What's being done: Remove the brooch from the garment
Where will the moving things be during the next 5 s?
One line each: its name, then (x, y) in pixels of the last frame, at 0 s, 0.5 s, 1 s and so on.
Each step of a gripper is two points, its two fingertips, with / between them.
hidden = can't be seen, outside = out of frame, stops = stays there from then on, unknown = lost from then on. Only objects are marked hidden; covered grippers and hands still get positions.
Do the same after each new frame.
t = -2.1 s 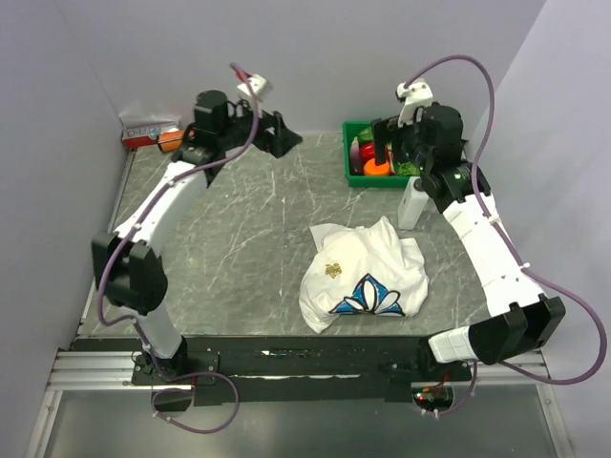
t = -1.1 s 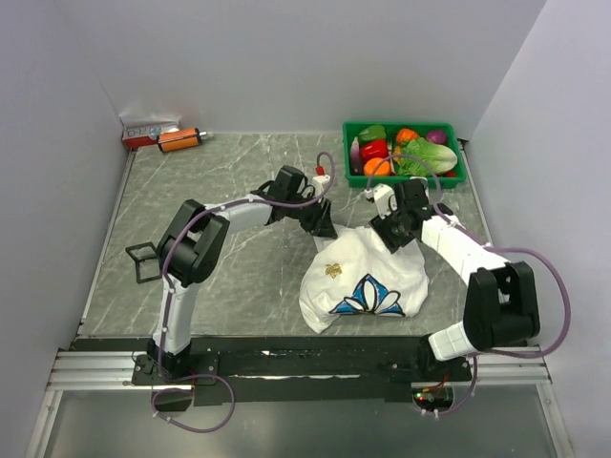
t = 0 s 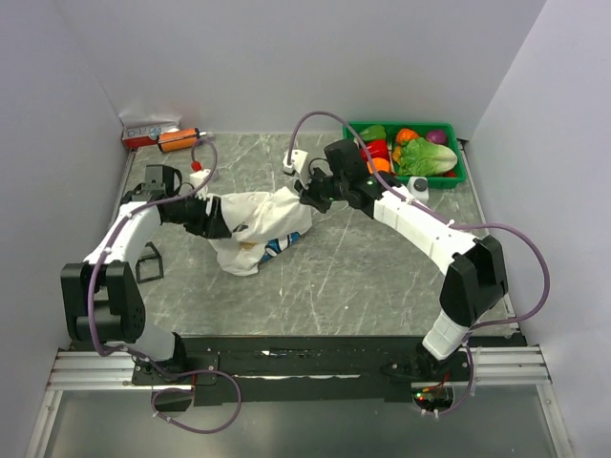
white T-shirt with daisy print: (258, 227) (253, 230) (253, 230) (253, 230) (253, 230) (253, 230) (253, 230) (249, 227) (222, 210) (202, 213) (209, 205)
gold brooch: (246, 245) hidden hidden hidden hidden hidden hidden hidden hidden hidden (192, 254)
robot's left gripper: (218, 228)/(231, 234) (274, 202)/(285, 203) (266, 204)/(281, 204) (249, 228)/(263, 228) (252, 232)/(264, 230) (259, 228)/(264, 227) (261, 225)/(264, 224) (261, 212)/(261, 212) (154, 143)/(154, 143) (141, 143)/(141, 143) (143, 123)/(143, 123)
robot's right gripper: (301, 200)/(301, 200) (302, 213)/(312, 194) (326, 206)/(341, 187) (326, 211)/(342, 192) (327, 215)/(342, 196) (328, 215)/(342, 196) (327, 215)/(342, 196) (326, 214)/(341, 196) (301, 210)/(312, 190) (253, 201)/(260, 176) (253, 173)/(253, 173)

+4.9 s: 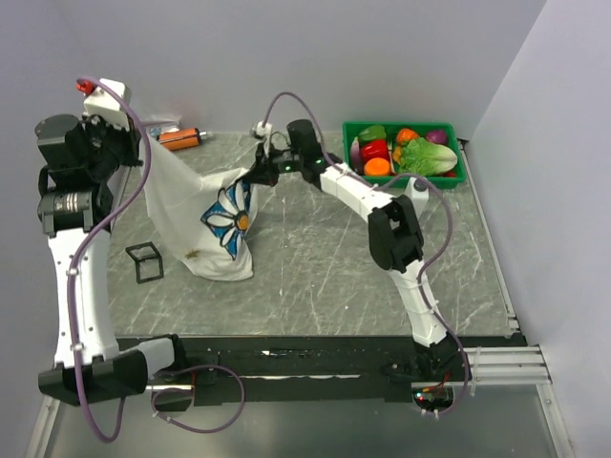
white T-shirt with daisy print: (199, 215) (274, 146) (281, 236) (280, 239) (278, 240) (278, 240) (278, 240) (276, 238) (278, 217) (296, 142) (279, 104)
gold brooch: (192, 254) hidden hidden hidden (224, 231) (224, 231) (224, 231) (224, 231) hidden hidden (201, 135)
robot's left gripper: (142, 130)/(142, 130) (127, 71)/(127, 71) (168, 160)/(168, 160) (184, 177)/(184, 177) (188, 178)/(188, 178) (190, 180)/(190, 180) (190, 180)/(190, 180) (190, 180)/(190, 180) (179, 148)/(179, 148) (137, 24)/(137, 24) outside
robot's right gripper: (244, 179)/(244, 179) (292, 144)/(292, 144) (307, 202)/(311, 183) (331, 247)/(332, 241) (338, 284)/(340, 275) (337, 287)/(341, 280) (336, 288)/(339, 282) (335, 289)/(337, 286) (344, 205)/(344, 205) (406, 67)/(406, 67) (446, 23)/(446, 23)

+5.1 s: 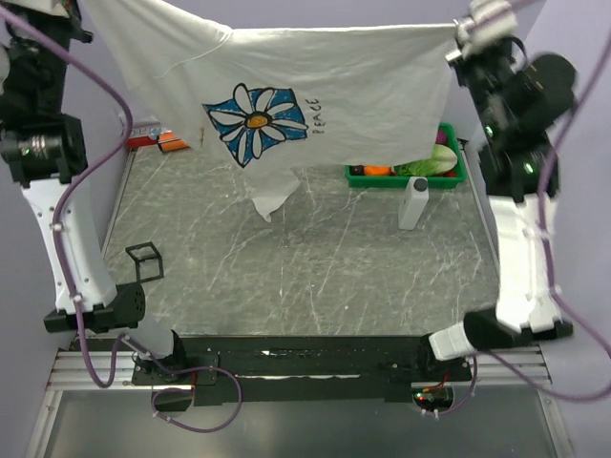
white T-shirt with daisy print: (274, 94) (256, 166) (253, 233) (275, 230) (279, 234) stops
gold brooch: (201, 135) (156, 199) (144, 247) (186, 222) (193, 219) stops
robot's left gripper: outside outside (139, 73)/(139, 73) (186, 129)/(186, 129) (174, 117)/(197, 125) (176, 167)/(196, 177) (180, 210)/(197, 215) (188, 211)/(203, 216) (187, 214)/(200, 218) (184, 214)/(195, 217) (184, 198)/(197, 204)
robot's right gripper: (465, 22)/(465, 22) (478, 69)/(478, 69) (383, 141)/(383, 141) (363, 138)/(363, 138) (353, 136)/(366, 125) (328, 171)/(339, 156) (337, 228)/(344, 218) stops

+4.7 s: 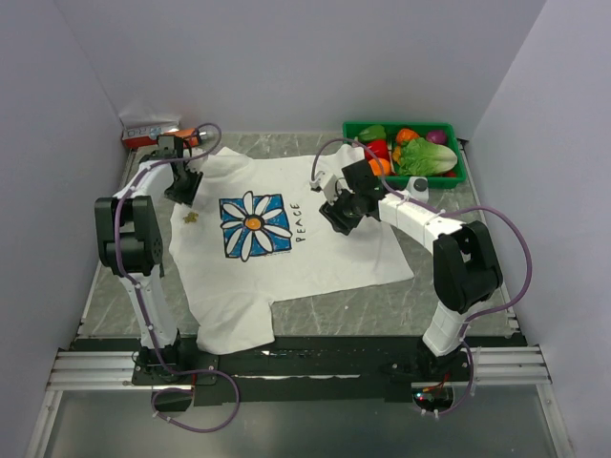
gold brooch: (191, 218) (190, 218) (190, 218) (189, 218) (189, 218) (188, 217) (188, 216) (185, 210) (183, 207) (188, 209) (192, 214)
robot's left gripper: (184, 203)/(192, 206) (185, 216)/(199, 223) (185, 210)/(198, 218) (184, 213)/(196, 220) (185, 212)/(197, 220) (187, 214)/(198, 222) (188, 212)/(196, 219) (185, 205)/(192, 211) (187, 203)/(190, 205) (191, 206)/(191, 206) (199, 214)/(199, 214)
robot's right gripper: (335, 230)/(342, 219) (334, 231)/(341, 220) (334, 230)/(340, 219) (333, 230)/(340, 219) (333, 230)/(340, 218) (333, 230)/(340, 218) (332, 230)/(339, 219) (332, 230)/(339, 219) (331, 230)/(338, 219) (331, 231)/(338, 220) (324, 225)/(330, 215)

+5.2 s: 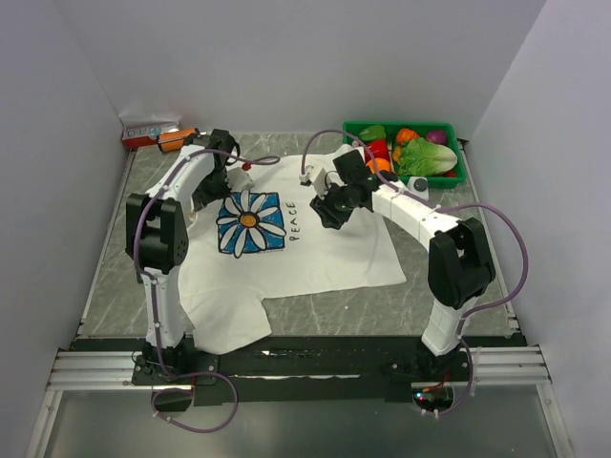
gold brooch: (194, 216) (212, 225) (233, 237) (231, 236) (231, 236) (231, 236) (232, 236) (232, 236) (232, 236) (235, 231) (240, 221)
robot's left gripper: (199, 211)/(199, 211) (222, 220)/(222, 220) (237, 232)/(242, 236) (220, 226)/(229, 228) (211, 243)/(219, 240) (209, 247)/(217, 244) (210, 247)/(217, 244) (211, 246)/(218, 243) (211, 246)/(218, 242) (211, 245)/(218, 242) (215, 226)/(222, 224)
robot's right gripper: (324, 226)/(329, 216) (324, 242)/(329, 233) (293, 217)/(298, 210) (266, 214)/(269, 205) (239, 217)/(238, 210) (228, 227)/(225, 220) (234, 238)/(231, 231) (228, 239)/(225, 235) (232, 238)/(230, 236) (233, 233)/(233, 233) (241, 221)/(241, 221)

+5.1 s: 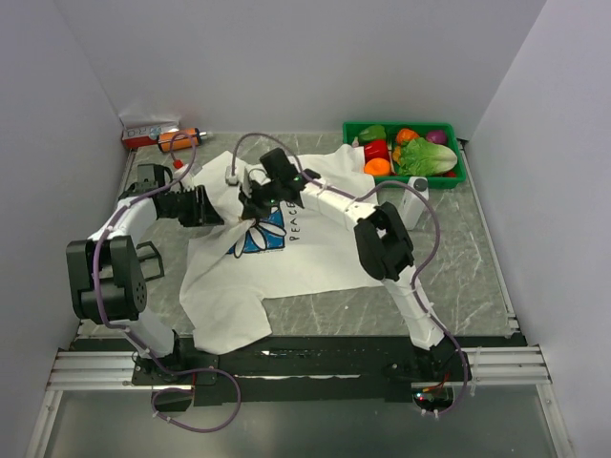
robot's left gripper: (217, 223)/(224, 222) (233, 219)/(239, 219) (241, 221)/(244, 220) (244, 218)/(247, 217) (246, 217)/(247, 216) (246, 215)/(248, 214) (247, 216)/(247, 215) (248, 220)/(248, 220) (243, 214)/(243, 214) (234, 215)/(234, 215) (248, 220)/(248, 220)
robot's right gripper: (242, 218)/(242, 218) (243, 213)/(243, 213) (245, 208)/(245, 208) (246, 207)/(246, 207) (245, 208)/(245, 208) (246, 208)/(246, 208) (246, 210)/(246, 210) (252, 205)/(256, 203) (264, 214)/(268, 207) (281, 225)/(286, 213) (302, 242)/(308, 229)

